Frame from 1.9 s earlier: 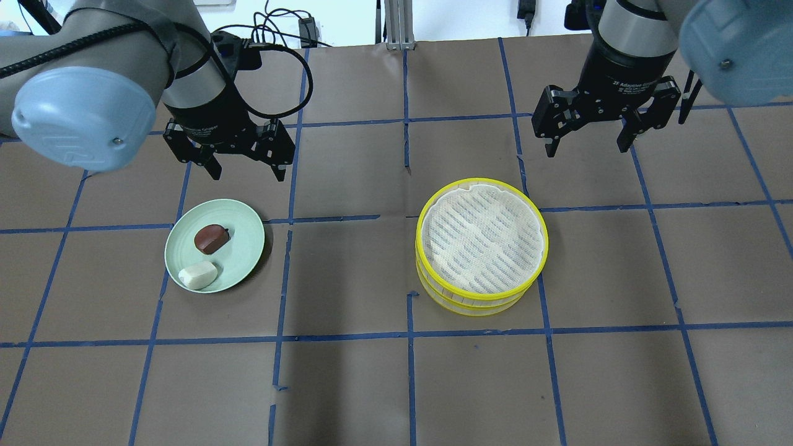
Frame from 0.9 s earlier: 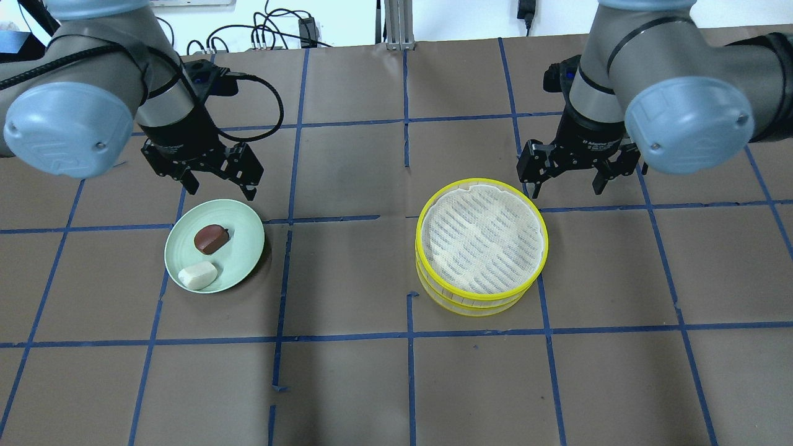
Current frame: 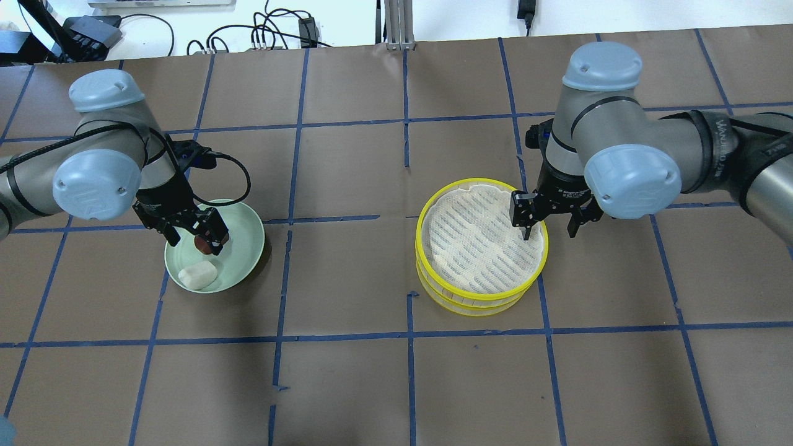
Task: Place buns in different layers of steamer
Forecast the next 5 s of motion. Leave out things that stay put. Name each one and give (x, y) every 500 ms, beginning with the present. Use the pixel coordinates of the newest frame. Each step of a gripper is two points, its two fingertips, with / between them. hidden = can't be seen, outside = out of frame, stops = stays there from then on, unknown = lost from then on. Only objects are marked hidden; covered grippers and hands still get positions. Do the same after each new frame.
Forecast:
white bun: (198, 275) (198, 275) (198, 275) (200, 277) (200, 274) (215, 249) (282, 220) (369, 224) (451, 236) (449, 252) (456, 256)
yellow-rimmed steamer tier: (482, 243) (482, 243) (484, 242) (485, 240) (486, 236) (502, 213) (570, 213) (598, 215) (613, 217) stops
robot's left gripper: (179, 243)/(219, 250) (174, 262)/(211, 270) (177, 267)/(209, 274) (188, 277)/(203, 280) (192, 276)/(194, 276) (200, 253)/(202, 254) (273, 218)/(276, 218) (385, 210)/(387, 209) (448, 232)/(452, 231) (439, 238)/(463, 230) (411, 227)/(453, 213)
robot's right gripper: (527, 235)/(571, 232) (532, 238)/(562, 237) (545, 237)/(549, 237) (546, 234)/(550, 234) (547, 230)/(551, 230) (560, 205)/(564, 205) (637, 202)/(642, 201) (680, 205)/(686, 205) stops

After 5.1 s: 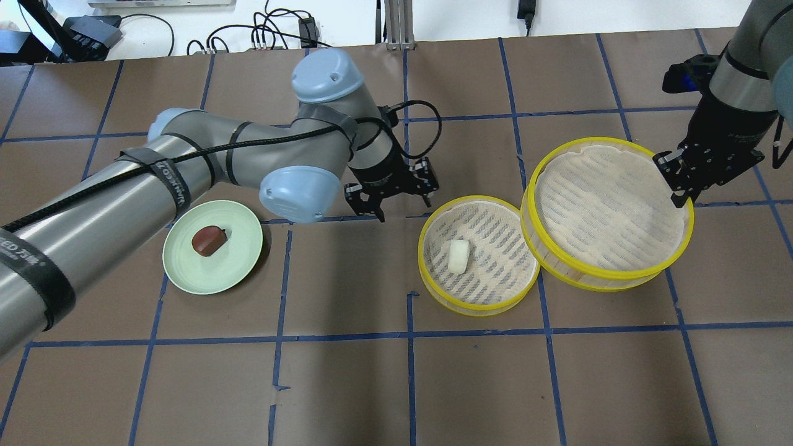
brown bun: (209, 240) (209, 240) (209, 240) (208, 242) (204, 245) (194, 241) (191, 236) (200, 224) (217, 209) (227, 203) (269, 205)
yellow-rimmed steamer tier: (607, 214) (563, 221) (519, 228) (490, 234) (487, 238) (487, 240) (488, 238) (488, 241) stops
robot's left gripper: (386, 217)/(427, 203) (285, 193)/(326, 192) (218, 199)/(254, 203) (203, 229)/(236, 233) (202, 240)/(224, 243) (200, 236)/(206, 236) (195, 234)/(200, 234) (206, 217)/(211, 218) (225, 198)/(231, 198) (234, 195)/(240, 196) (234, 195)/(241, 195)
robot's right gripper: (677, 203)/(682, 203) (627, 210)/(632, 210) (574, 224)/(579, 224) (552, 232)/(557, 232) (551, 235)/(555, 235) (549, 239)/(554, 239) (549, 231)/(554, 231) (549, 240)/(553, 240) stops

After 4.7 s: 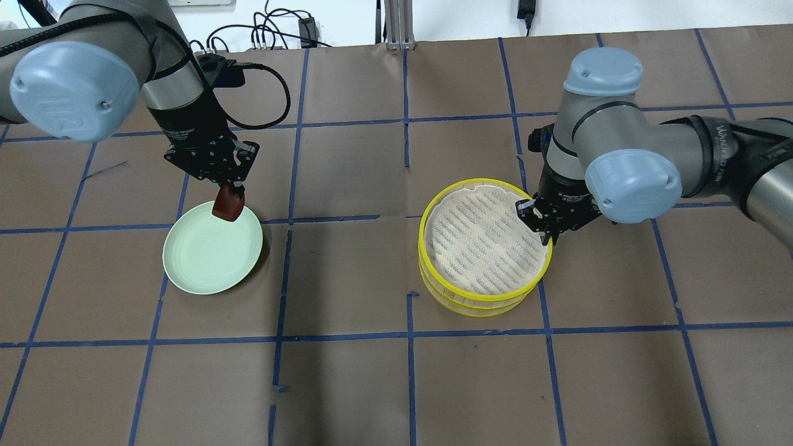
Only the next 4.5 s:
brown bun: (228, 203) (298, 207) (367, 210) (433, 214) (439, 221) stops
robot's left gripper: (234, 195)/(240, 195) (235, 195)/(242, 195) (293, 196)/(299, 196) (430, 206)/(436, 204) (436, 223)/(463, 215) (356, 193)/(409, 186) (255, 157)/(314, 155) (205, 144)/(266, 145) (201, 147)/(261, 148) (205, 161)/(265, 160)
robot's right gripper: (546, 241)/(550, 240) (537, 237)/(555, 237) (542, 204)/(598, 204) (565, 183)/(627, 184) (568, 179)/(631, 181) (571, 173)/(635, 174) (574, 153)/(639, 152) (578, 148)/(643, 146) (582, 143)/(649, 141) (582, 142)/(649, 141)

